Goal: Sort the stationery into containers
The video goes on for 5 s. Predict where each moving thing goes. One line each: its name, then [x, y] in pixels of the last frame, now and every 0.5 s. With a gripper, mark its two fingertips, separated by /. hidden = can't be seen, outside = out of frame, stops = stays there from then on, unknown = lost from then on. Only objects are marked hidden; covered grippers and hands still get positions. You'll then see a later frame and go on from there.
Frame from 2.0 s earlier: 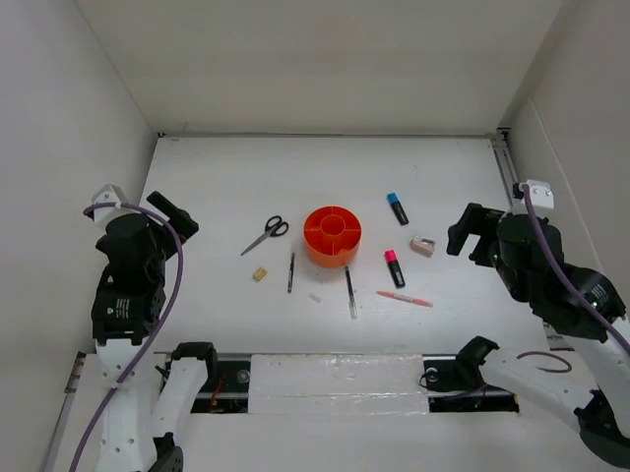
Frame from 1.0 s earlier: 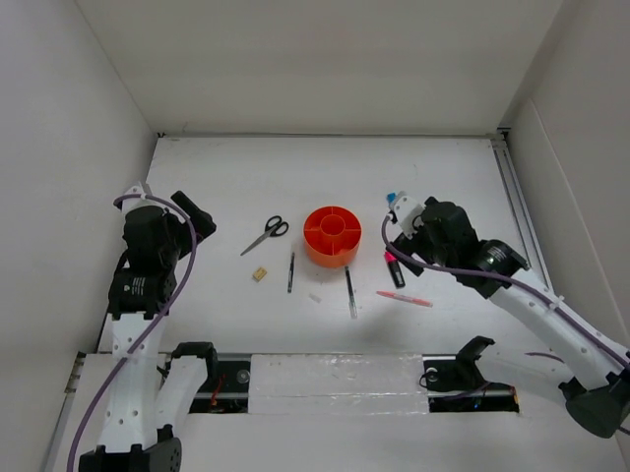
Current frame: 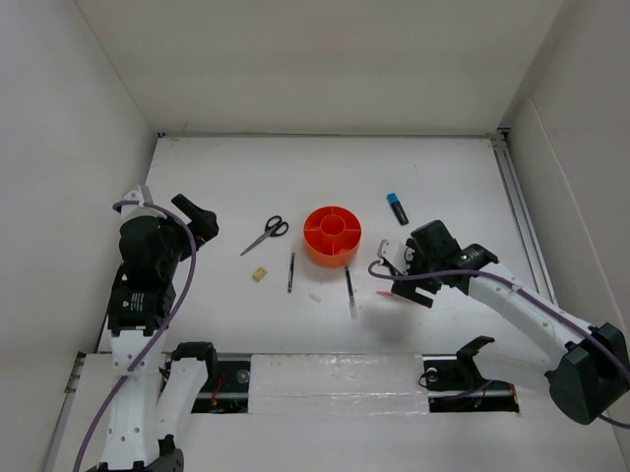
pink-orange pen: [405, 299] [405, 299] [405, 299] [405, 299] [402, 300] [390, 272] [375, 236] [384, 239] [414, 230] [440, 223] [443, 227]
robot's left gripper: [181, 234]/[213, 213] [180, 235]/[212, 214] [180, 235]/[212, 214] [178, 235]/[210, 214] [176, 236]/[208, 214] [177, 235]/[209, 214] [208, 212]/[240, 201] [261, 210]/[295, 203] [284, 261]/[318, 245] [304, 294]/[334, 276] [308, 299]/[325, 287]
robot's right gripper: [414, 298]/[423, 267] [413, 313]/[418, 284] [408, 312]/[410, 290] [403, 303]/[403, 296] [401, 299]/[401, 296] [398, 264]/[399, 261] [373, 236]/[375, 233] [394, 220]/[396, 219] [438, 211]/[441, 211] [437, 221]/[440, 220] [441, 226]/[444, 225]

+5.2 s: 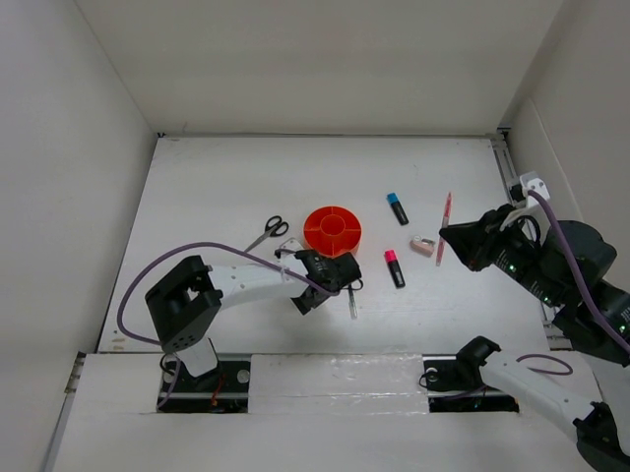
pink-orange pen: [444, 229] [440, 231] [440, 233] [442, 233] [445, 234] [414, 246] [367, 261] [324, 270] [312, 270] stops
robot's left gripper: [307, 302]/[321, 291] [304, 305]/[317, 294] [305, 301]/[314, 293] [309, 299]/[319, 292] [315, 297]/[316, 296] [326, 293]/[328, 292] [288, 203]/[290, 202] [300, 205]/[301, 205] [305, 212]/[306, 213] stops
robot's right gripper: [442, 227]/[444, 226] [437, 230]/[440, 229] [438, 231]/[440, 230] [439, 231]/[442, 230] [442, 232]/[444, 231] [435, 237]/[438, 235] [355, 279]/[357, 277] [318, 272]/[318, 271] [309, 270]/[309, 268] stops

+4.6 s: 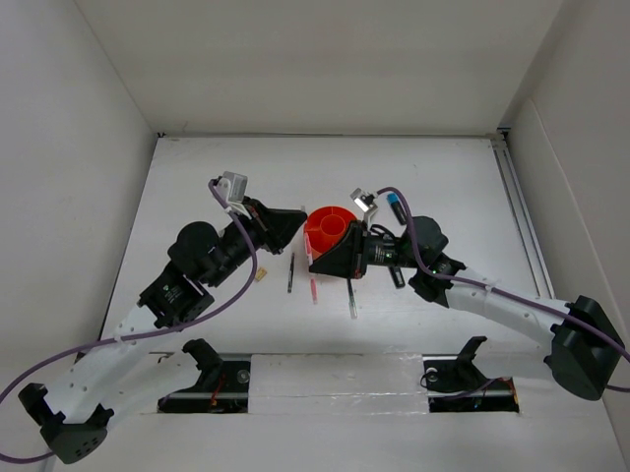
pink-orange pen: [311, 268] [310, 266] [311, 264] [313, 263] [315, 261] [314, 256] [314, 254] [315, 256] [316, 257] stops
clear pen cap: [303, 213] [304, 215] [305, 217] [305, 219] [306, 221] [308, 216] [311, 216] [313, 220] stops
robot's left gripper: [303, 212]/[304, 212] [304, 214]/[305, 214] [305, 216]/[306, 217] [307, 220]/[309, 220] [305, 220]/[307, 221] [306, 214]/[307, 215] [311, 214]/[312, 214] [312, 221]/[313, 222] stops
robot's right gripper: [309, 267]/[309, 265] [309, 264]/[309, 263] [309, 263]/[309, 262] [310, 258]/[310, 257] [312, 256]/[312, 255] [311, 251]/[311, 250] [312, 248]/[312, 247] [315, 253]/[315, 252] [315, 253]/[315, 252] [315, 252]/[315, 251] [322, 251]/[322, 251]

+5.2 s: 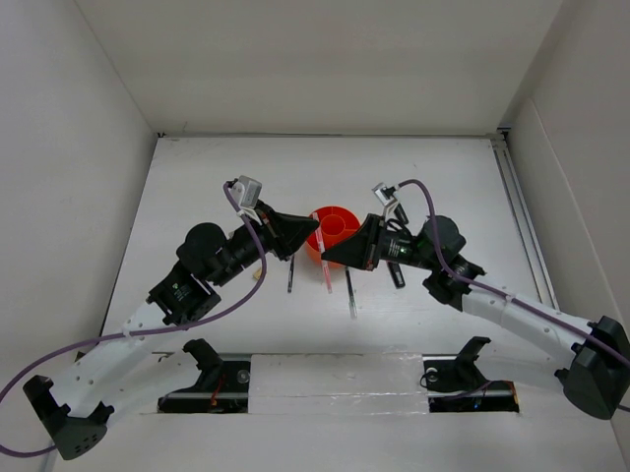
pink-orange pen: [323, 256] [322, 256] [311, 249] [322, 222] [335, 192] [333, 195] [331, 208] [331, 220] [335, 223] stops
clear pen cap: [316, 221] [317, 220] [306, 212] [318, 191] [333, 168] [332, 174] [332, 189] [334, 203] [340, 207] stops
robot's left gripper: [316, 222]/[317, 222] [317, 221]/[318, 221] [290, 214]/[317, 225] [231, 204]/[263, 192] [222, 241]/[260, 233] [225, 238]/[263, 233] [227, 238]/[265, 234] [227, 238]/[266, 234] [220, 239]/[258, 230] [216, 241]/[253, 232] [210, 242]/[246, 233]
robot's right gripper: [322, 251]/[322, 250] [322, 251]/[322, 250] [310, 246]/[310, 245] [321, 212]/[322, 211] [334, 188]/[335, 186] [332, 201]/[333, 199] [330, 217]/[331, 215] [330, 229]/[337, 217] [341, 195]/[369, 185] [345, 268]/[377, 260] [338, 296]/[365, 289]

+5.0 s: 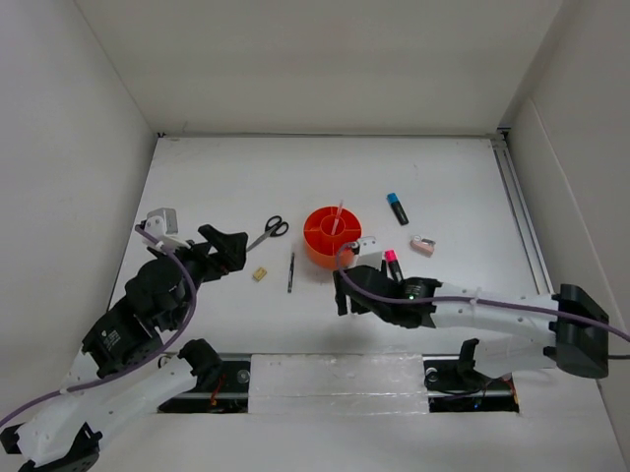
green pen with clear cap: [350, 292] [350, 292] [350, 292] [349, 292] [348, 298] [338, 289] [326, 246] [319, 210] [318, 202] [322, 207] [323, 212]
robot's left gripper: [210, 242]/[246, 233] [220, 242]/[257, 236] [219, 242]/[256, 236] [220, 242]/[256, 237] [220, 242]/[257, 237] [220, 242]/[257, 237] [218, 241]/[255, 236] [218, 240]/[254, 235] [222, 240]/[258, 236] [225, 240]/[262, 239] [227, 240]/[263, 240]
robot's right gripper: [338, 296]/[365, 289] [338, 293]/[358, 289] [343, 291]/[357, 288] [344, 286]/[349, 285] [346, 292]/[349, 292] [334, 291]/[336, 289] [322, 197]/[323, 195] [314, 194]/[315, 192] [315, 203]/[315, 201] [319, 208]/[319, 206] [320, 211]/[321, 209]

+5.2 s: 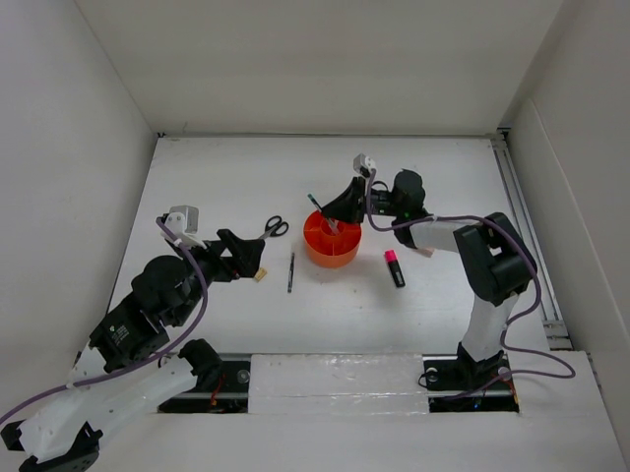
green pen with clear cap: [323, 213] hidden hidden hidden [329, 233] [329, 233] [328, 232] [328, 231] hidden [328, 231] [328, 231]
black pen: [291, 268] [291, 268] [291, 268] [291, 268] [291, 268] [289, 269] [285, 270] [280, 270] [281, 220] [316, 196] [317, 202]
robot's left gripper: [227, 240]/[263, 240] [226, 240]/[262, 240] [202, 246]/[238, 232] [186, 252]/[219, 232] [185, 253]/[217, 233] [185, 251]/[217, 232] [184, 251]/[216, 232] [183, 252]/[214, 233] [183, 252]/[214, 233] [187, 248]/[219, 232] [193, 246]/[227, 233]
robot's right gripper: [321, 213]/[321, 211] [322, 227]/[323, 213] [271, 230]/[289, 220] [281, 267]/[300, 265] [281, 271]/[298, 270] [284, 263]/[300, 263] [289, 262]/[293, 262] [283, 265]/[283, 265] [290, 190]/[291, 190] [311, 197]/[311, 196] [315, 201]/[315, 201]

